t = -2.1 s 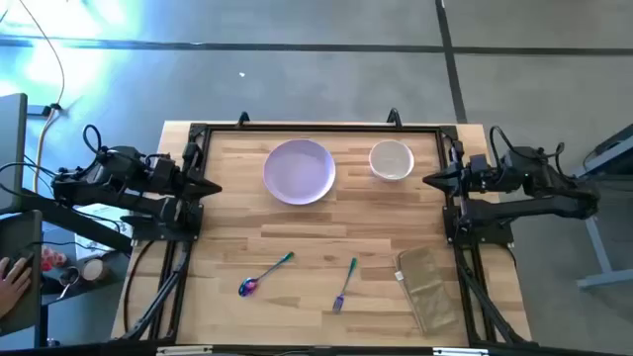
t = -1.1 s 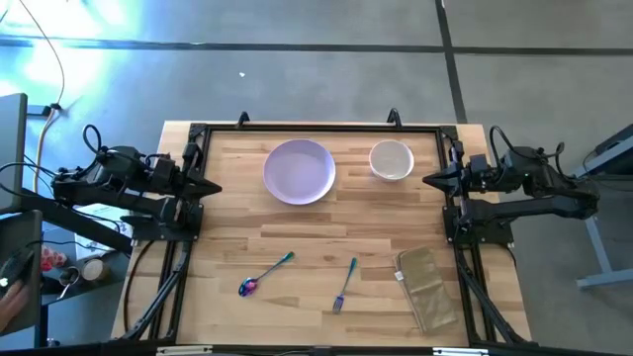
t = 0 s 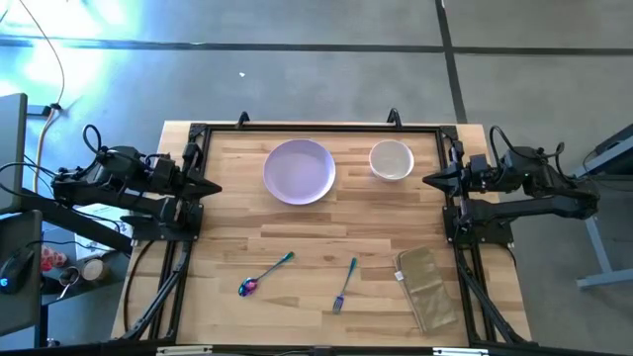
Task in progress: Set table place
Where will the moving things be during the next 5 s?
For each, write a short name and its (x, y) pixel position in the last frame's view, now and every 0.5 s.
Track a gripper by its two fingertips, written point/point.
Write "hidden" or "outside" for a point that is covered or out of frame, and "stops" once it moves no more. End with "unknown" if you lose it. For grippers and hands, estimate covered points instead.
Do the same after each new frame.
white bowl: (391, 160) (391, 160) (391, 160) (391, 160) (391, 160) (391, 160) (391, 160) (391, 160) (390, 160) (388, 161) (362, 125)
robot's left gripper: (223, 189)/(223, 189) (223, 189)/(223, 189) (223, 189)/(223, 189) (221, 179)/(221, 179) (239, 164)/(239, 164) (247, 166)/(247, 166) stops
robot's right gripper: (420, 180)/(420, 180) (420, 180)/(420, 180) (420, 180)/(420, 180) (421, 178)/(421, 178) (404, 150)/(404, 150) (403, 141)/(404, 140) (408, 144)/(417, 141) (406, 151)/(415, 149) (408, 159)/(414, 158) (406, 155)/(407, 154) (379, 116)/(379, 116)

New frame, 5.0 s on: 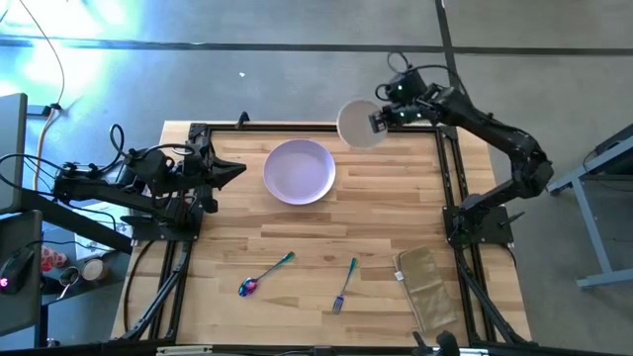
white bowl: (362, 125) (329, 124) (300, 162) (297, 168) (296, 173) (296, 173) (296, 173) (299, 173) (311, 172) (318, 171) (318, 171)
purple plate: (299, 172) (299, 172) (299, 172) (299, 172) (299, 172) (299, 172) (299, 172) (301, 172) (313, 171) (320, 170) (320, 170)
robot's right gripper: (379, 116)/(379, 116) (345, 110)/(345, 110) (314, 146)/(314, 146) (311, 157)/(311, 157) (309, 160)/(311, 158) (328, 143)/(329, 141) (325, 167)/(325, 167) (332, 168)/(332, 168) (345, 167)/(345, 167) (350, 161)/(350, 161) (359, 144)/(359, 144)

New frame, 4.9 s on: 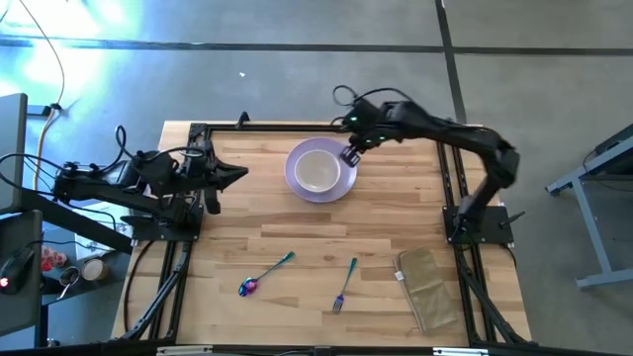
iridescent metal fork: (344, 287) (344, 287) (344, 287) (344, 287) (344, 287) hidden hidden hidden (343, 168) (324, 195) (321, 191)
robot's left gripper: (249, 171)/(249, 171) (255, 173)/(255, 173) (256, 181)/(256, 181) (255, 182)/(256, 182) (255, 182)/(255, 182) (255, 183)/(255, 183) (255, 183)/(255, 183) (255, 177)/(255, 177) (283, 188)/(283, 188) (311, 197)/(311, 198) (324, 194)/(315, 207)
robot's right gripper: (352, 143)/(352, 143) (374, 171)/(374, 171) (355, 222)/(355, 222) (356, 261)/(355, 260) (353, 280)/(348, 276) (349, 284)/(344, 280) (343, 280)/(342, 279) (331, 212)/(331, 212) (347, 176)/(347, 176) (320, 202)/(320, 202) (322, 198)/(322, 198)

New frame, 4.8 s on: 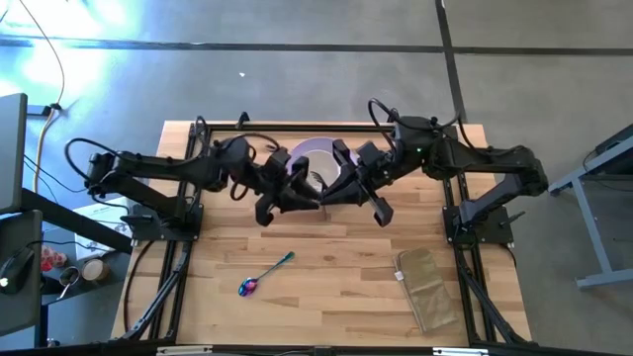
iridescent metal fork: (321, 194) (321, 188) (315, 188) (323, 180) (328, 171) (311, 154) (270, 142) (259, 156) (260, 159) stops
robot's left gripper: (324, 199)/(320, 206) (325, 198)/(314, 212) (330, 204)/(321, 215) (327, 205)/(327, 205) (334, 194)/(334, 194) (312, 169)/(312, 169) (279, 166)/(279, 166) (266, 179)/(266, 179) (265, 185)/(265, 185) (264, 183)/(264, 183) (270, 182)/(270, 182)
robot's right gripper: (322, 200)/(322, 200) (320, 192)/(320, 192) (313, 195)/(313, 195) (314, 192)/(314, 192) (337, 174)/(335, 165) (368, 164)/(366, 153) (368, 163)/(366, 152) (366, 159)/(366, 148) (354, 163)/(354, 152) (356, 161)/(356, 151) (358, 168)/(358, 158)

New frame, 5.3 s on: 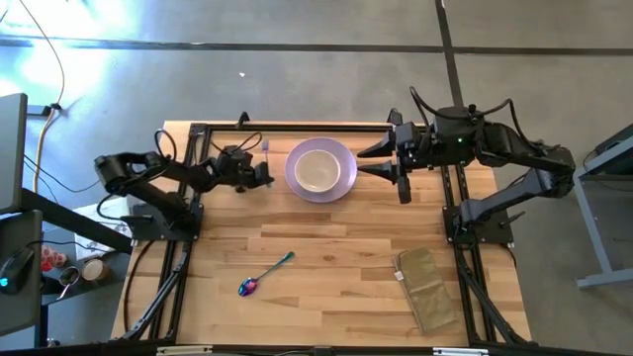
robot's left gripper: (274, 182)/(274, 182) (272, 184)/(273, 184) (274, 188)/(274, 188) (274, 190)/(275, 189) (274, 191)/(278, 191) (264, 187)/(265, 187) (253, 164)/(253, 164) (256, 154)/(256, 154) (251, 154)/(251, 154) (259, 153)/(259, 153) (266, 148)/(266, 148)

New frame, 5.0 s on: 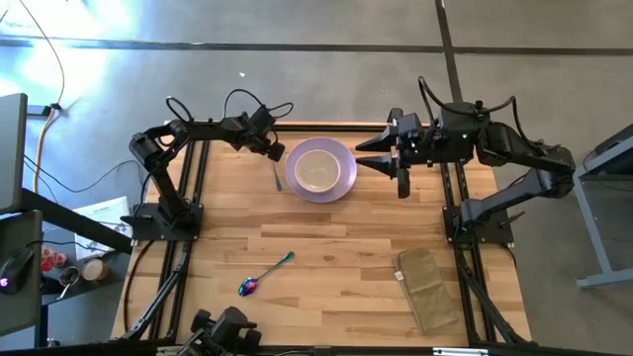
robot's left gripper: (266, 148)/(266, 148) (275, 155)/(275, 155) (277, 170)/(277, 170) (276, 171)/(276, 171) (275, 175)/(275, 175) (274, 169)/(274, 169) (265, 153)/(265, 153) (276, 164)/(276, 164) (283, 188)/(283, 188) (285, 196)/(285, 196) (292, 193)/(292, 193)

